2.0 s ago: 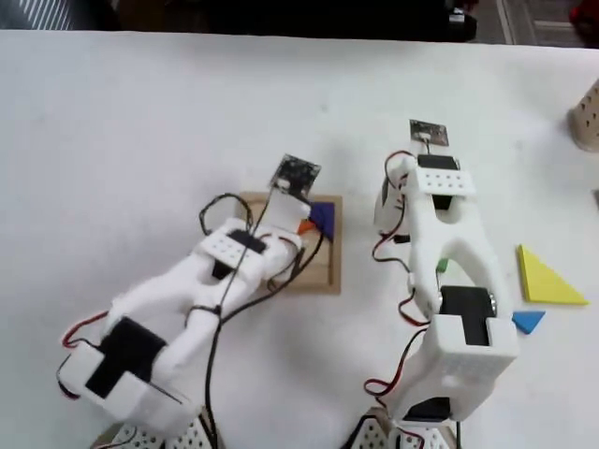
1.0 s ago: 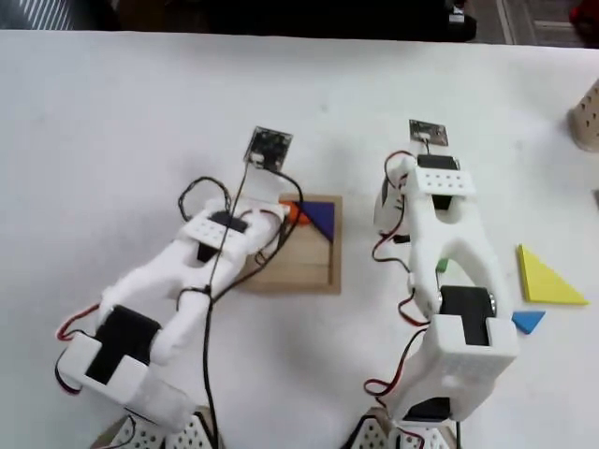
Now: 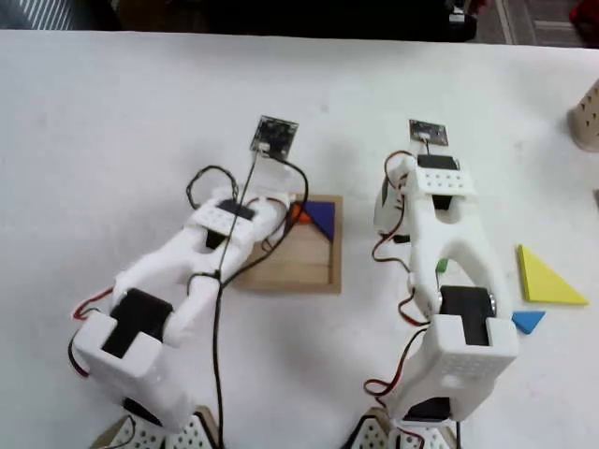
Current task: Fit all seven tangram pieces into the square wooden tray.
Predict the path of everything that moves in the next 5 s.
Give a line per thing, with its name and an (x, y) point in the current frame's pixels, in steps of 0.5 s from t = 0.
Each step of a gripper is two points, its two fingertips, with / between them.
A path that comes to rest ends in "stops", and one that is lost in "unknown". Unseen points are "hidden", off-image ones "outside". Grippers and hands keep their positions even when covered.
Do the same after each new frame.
left gripper: (270, 211)/(277, 214) (254, 210)/(261, 212) (260, 214)/(268, 217) (265, 219)/(272, 222) (286, 227)/(293, 230) (295, 229)/(302, 233) (274, 222)/(291, 225) (240, 211)/(273, 214) (213, 202)/(256, 205) (209, 202)/(238, 203) (199, 195)/(229, 195)
right gripper: (417, 234)/(425, 234) (417, 234)/(425, 234) (417, 234)/(425, 234) (417, 234)/(425, 234) (417, 234)/(425, 234) (417, 234)/(425, 234) (441, 238)/(449, 238) (481, 244)/(489, 246) (513, 253)/(521, 256) (515, 275)/(523, 278) (518, 273)/(525, 276)

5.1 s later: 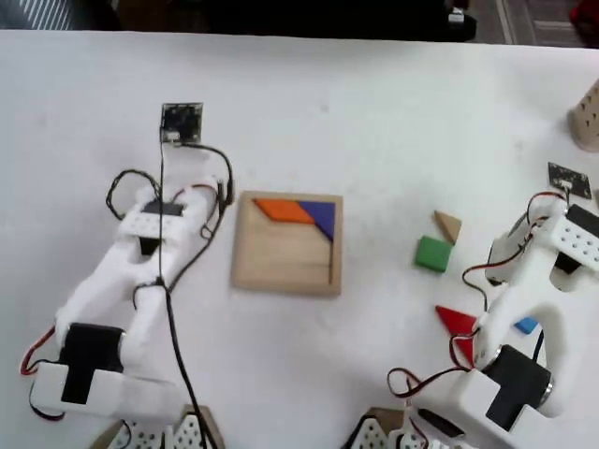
left gripper: (197, 194)/(228, 193) (197, 193)/(245, 190) (197, 193)/(256, 188) (200, 193)/(258, 189) (202, 193)/(261, 189) stops
right gripper: (518, 271)/(526, 274) (490, 242)/(499, 244) (470, 222)/(483, 224) (462, 216)/(484, 218) (454, 210)/(485, 213) (456, 212)/(492, 216) (457, 215)/(493, 220) (454, 216)/(487, 221) (457, 208)/(490, 212) (454, 214)/(486, 218) (452, 218)/(481, 222)

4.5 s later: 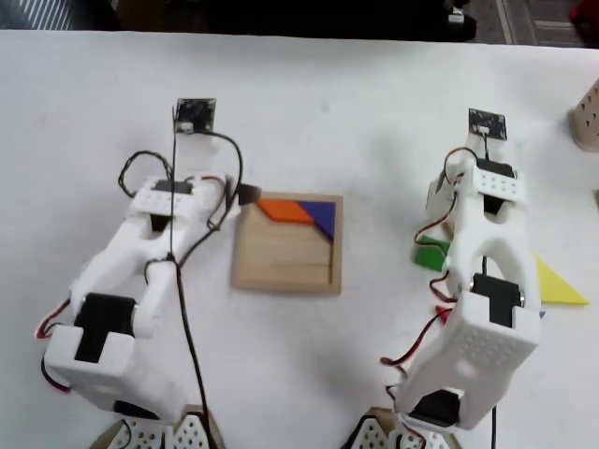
small tan triangle: (449, 225) (449, 225) (449, 225) (449, 225) (450, 225) (453, 223) (454, 223) (453, 224) (449, 224) (441, 223) (414, 230)
right gripper: (454, 214)/(486, 218) (452, 218)/(481, 222) (451, 222)/(477, 226) (449, 223)/(474, 227) (449, 219)/(470, 223) (450, 220)/(467, 223) (449, 220)/(465, 222) (448, 222)/(463, 224) (443, 222)/(459, 225) (436, 221)/(452, 223) (409, 228)/(425, 229)

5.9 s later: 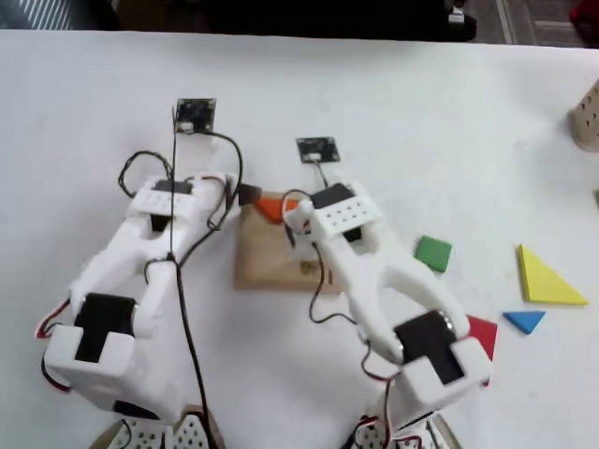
small tan triangle: (312, 266) (321, 260) (329, 257) hidden hidden hidden hidden hidden (315, 246) hidden hidden
left gripper: (208, 196)/(261, 193) (212, 202)/(264, 202) (267, 232)/(293, 236) (313, 256)/(321, 261) (319, 259)/(326, 263) (315, 257)/(322, 262) (318, 264)/(325, 269) (298, 248)/(305, 252) (289, 239)/(296, 243) (319, 258)/(325, 263) (307, 247)/(314, 252)
right gripper: (309, 263)/(325, 257) (364, 240)/(382, 237) (401, 226)/(419, 225) (413, 221)/(430, 221) stops

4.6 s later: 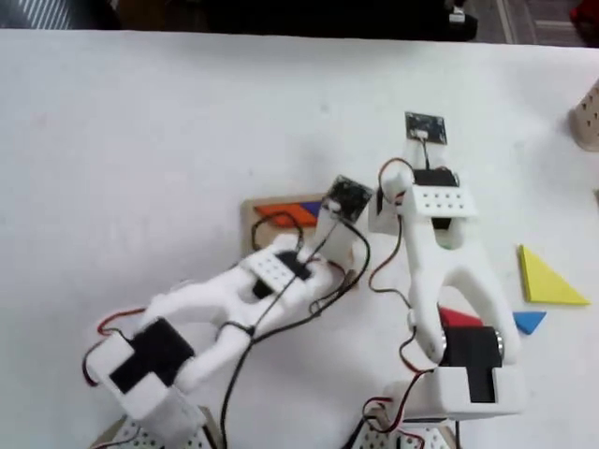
left gripper: (325, 262)/(331, 267) (304, 244)/(310, 249) (290, 233)/(298, 237) (291, 235)/(299, 239) (293, 236)/(301, 240) (295, 238)/(303, 241) (300, 241)/(307, 245) (298, 239)/(305, 242) (284, 230)/(291, 233) (277, 229)/(284, 232) (276, 229)/(283, 232)

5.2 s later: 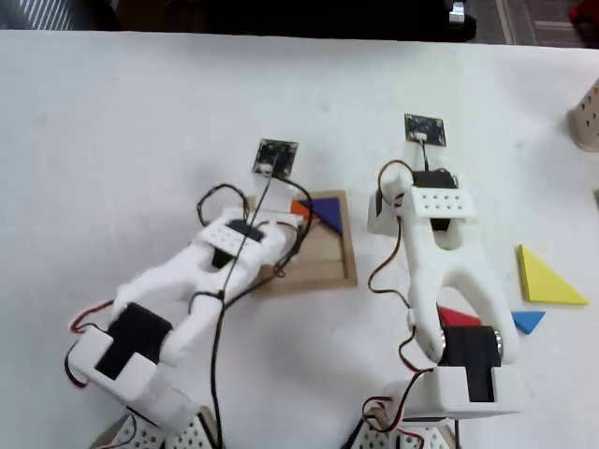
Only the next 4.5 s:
left gripper: (275, 229)/(283, 232) (268, 222)/(276, 224) (261, 217)/(269, 219) (275, 226)/(283, 228) (299, 241)/(307, 245) (299, 239)/(307, 243) (287, 235)/(295, 239) stops

